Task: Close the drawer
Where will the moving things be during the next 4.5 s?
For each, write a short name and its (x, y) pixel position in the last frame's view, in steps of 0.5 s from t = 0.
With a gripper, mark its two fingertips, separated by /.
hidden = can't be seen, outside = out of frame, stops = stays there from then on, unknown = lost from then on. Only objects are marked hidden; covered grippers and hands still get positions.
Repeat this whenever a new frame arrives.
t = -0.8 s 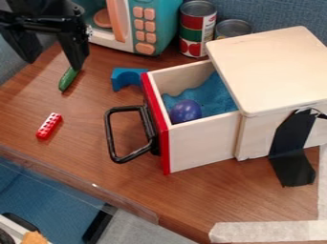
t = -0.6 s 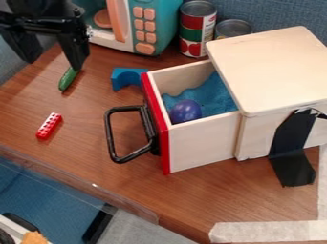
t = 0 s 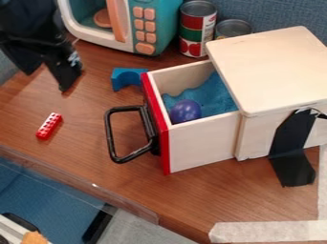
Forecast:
wooden drawer with red front: (188, 115) (188, 115) (188, 115) (188, 115) (188, 115) (188, 115) (206, 111) (236, 103) (250, 100) (256, 99)
black robot gripper: (29, 74)/(65, 90) (37, 82)/(62, 106) (52, 101)/(64, 132) (58, 137)/(66, 155) (70, 154)/(74, 164) (88, 159)/(92, 166) (115, 160)/(120, 167) (147, 151)/(152, 155) (162, 139)/(166, 143) (166, 134)/(170, 138)

